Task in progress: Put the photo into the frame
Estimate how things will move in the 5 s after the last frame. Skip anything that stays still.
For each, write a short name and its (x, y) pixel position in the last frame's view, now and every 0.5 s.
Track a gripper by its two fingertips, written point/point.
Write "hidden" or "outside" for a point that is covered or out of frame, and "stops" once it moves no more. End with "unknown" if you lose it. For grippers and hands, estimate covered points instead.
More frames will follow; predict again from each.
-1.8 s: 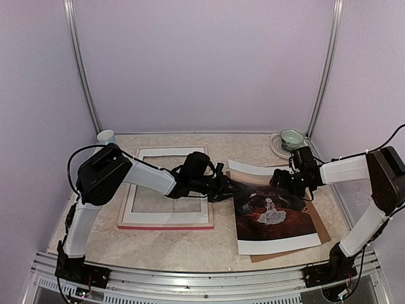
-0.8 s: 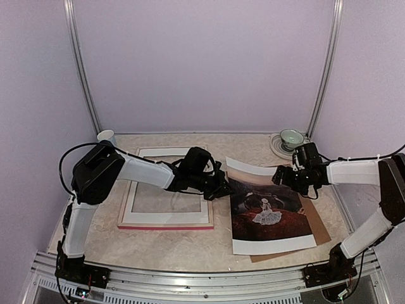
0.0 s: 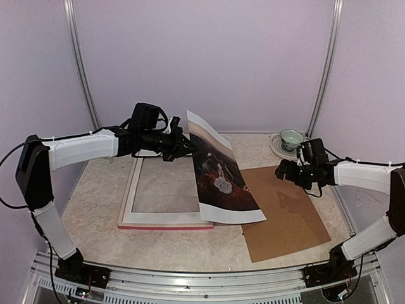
photo print with white back: (218, 173) (175, 149) (177, 149) (182, 151) (194, 159) (203, 167) (201, 174) (199, 181) (199, 183) stops
robot's left gripper: (197, 149)/(197, 149) (161, 124)/(161, 124) (143, 110)/(143, 110) (161, 122)/(161, 122) (181, 129)/(181, 129) (195, 142)/(196, 141) (207, 153)/(207, 152) (216, 158)/(217, 157) (217, 160)/(219, 158) (219, 165)/(220, 163) (219, 164)/(221, 162)
robot's right gripper: (276, 172)/(296, 180) (263, 175)/(283, 181) (247, 175)/(268, 179) (231, 169)/(252, 172) (217, 161)/(237, 165) (214, 157)/(230, 167) (223, 150)/(239, 160) (201, 168)/(228, 168) (211, 181)/(236, 177) (214, 180)/(230, 177) (215, 183)/(227, 182)

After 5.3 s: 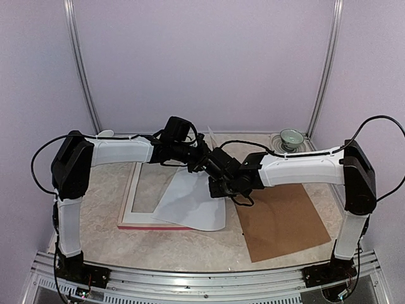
photo print with white back: (199, 184) (199, 183) (199, 179) (196, 176) (188, 176) (180, 177) (174, 178) (171, 179) (171, 180) (169, 175) (169, 175)
robot's left gripper: (219, 165)/(221, 162) (211, 171)/(226, 155) (173, 144)/(186, 128) (136, 161)/(149, 144) (124, 173)/(138, 157) (122, 174)/(135, 158) (124, 176)/(136, 160) (125, 180)/(137, 163) (127, 182)/(138, 165) stops
robot's right gripper: (218, 187)/(223, 186) (221, 181)/(221, 181) (224, 177)/(224, 177) (219, 171)/(219, 171) (212, 171)/(212, 171) (203, 171)/(203, 171) (196, 169)/(198, 170) (195, 173)/(198, 174) (195, 172)/(197, 173) (191, 163)/(193, 165) (191, 162)/(193, 163)

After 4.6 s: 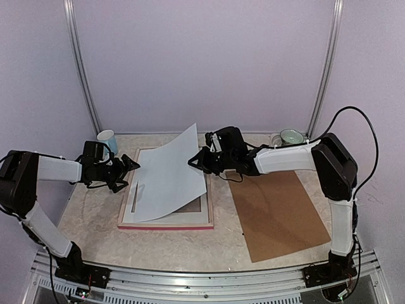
photo print with white back: (169, 174) (170, 175) (168, 173) (167, 176) (165, 181) (165, 180) (165, 175) (165, 174) (164, 174) (162, 171) (161, 169)
robot's right gripper: (190, 162)/(192, 164) (191, 161)/(193, 163) (189, 156)/(191, 157) (186, 162)/(188, 163) (188, 173)/(188, 174) (189, 176)/(189, 176) (185, 163)/(185, 163) (182, 154)/(182, 154) (182, 162)/(182, 162) (179, 153)/(179, 153) (175, 151)/(175, 151)

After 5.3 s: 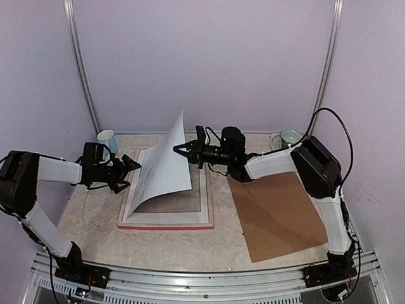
photo print with white back: (161, 168) (160, 167) (159, 169) (161, 174) (164, 180) (165, 182) stops
robot's right gripper: (174, 150)/(174, 150) (173, 145)/(173, 145) (177, 166)/(177, 166) (181, 168)/(181, 168) (186, 170)/(186, 170) (190, 176)/(190, 176) (192, 176)/(192, 176) (192, 176)/(192, 176) (190, 173)/(191, 174) (188, 172)/(196, 177) (187, 168)/(201, 172)

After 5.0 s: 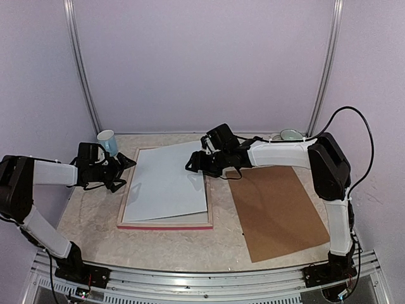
photo print with white back: (167, 181) (168, 183) (169, 184) (169, 184) (177, 185) (183, 185) stops
pink-edged wooden picture frame: (168, 186) (168, 186) (168, 186) (169, 186) (177, 187) (183, 187) stops
robot's left gripper: (125, 181)/(135, 163) (125, 181)/(135, 163) (124, 179)/(135, 161) (125, 175)/(137, 163) (138, 177)/(151, 166) (139, 173)/(155, 160) (192, 148)/(211, 139) (234, 185)/(256, 184) (236, 198)/(259, 195) (231, 204)/(255, 199) (234, 204)/(257, 198)
robot's right gripper: (187, 168)/(200, 172) (195, 173)/(213, 175) (208, 173)/(229, 174) (247, 163)/(266, 167) (275, 172)/(294, 178) (287, 184)/(304, 193) (296, 186)/(312, 196) (301, 185)/(316, 196) (301, 189)/(316, 199) (301, 189)/(316, 200) (298, 187)/(312, 198)

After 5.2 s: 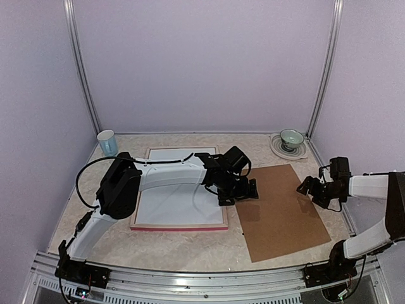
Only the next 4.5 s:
brown backing board: (275, 209) (276, 208) (277, 206) (277, 206) (279, 199) (282, 194) (285, 190) (288, 186) (289, 186) (286, 191)
robot's left gripper: (234, 204)/(257, 198) (235, 203)/(257, 195) (237, 201)/(255, 189) (238, 200)/(254, 186) (243, 188)/(256, 173) (253, 165)/(261, 151) (258, 161)/(265, 146) (259, 163)/(266, 148) (260, 164)/(266, 149) (261, 174)/(267, 160)
robot's right gripper: (298, 189)/(313, 199) (298, 187)/(312, 197) (297, 185)/(310, 194) (297, 185)/(310, 193) (297, 184)/(310, 193) (290, 183)/(302, 191) (278, 172)/(289, 180) (277, 169)/(290, 178) stops

